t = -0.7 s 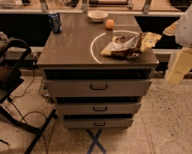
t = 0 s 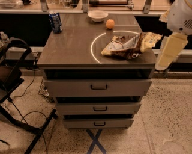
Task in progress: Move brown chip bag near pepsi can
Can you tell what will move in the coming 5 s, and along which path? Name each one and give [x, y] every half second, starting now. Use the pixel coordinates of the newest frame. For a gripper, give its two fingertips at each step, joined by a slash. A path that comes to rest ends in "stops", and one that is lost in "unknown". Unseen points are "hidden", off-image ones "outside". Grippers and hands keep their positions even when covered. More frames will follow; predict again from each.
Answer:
brown chip bag: [131, 46] [131, 46] [131, 46] [131, 46] [130, 46] [130, 45] [130, 45] [129, 44] [127, 36] [122, 21] [115, 9]
robot gripper with yellow fingers: [160, 69]/[165, 40] [145, 60]/[149, 35] [130, 50]/[133, 29] [118, 49]/[121, 30] [116, 63]/[119, 44] [117, 61]/[118, 46] [117, 59]/[118, 49] [117, 57]/[118, 52] [115, 48]/[116, 44] [111, 32]/[112, 28] [106, 18]/[107, 15]

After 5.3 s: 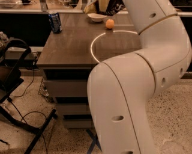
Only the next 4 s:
brown chip bag: [112, 3] [107, 7] [101, 10] [96, 11] [91, 15] [88, 16] [87, 19] [86, 22] [85, 25]
robot gripper with yellow fingers: [102, 12]/[104, 9] [96, 16]/[97, 14] [88, 17]/[90, 15] [85, 13]/[87, 11] [80, 13]/[82, 11] [75, 13]/[77, 10] [71, 14]/[76, 10] [68, 15]/[78, 11] [65, 17]/[79, 11]

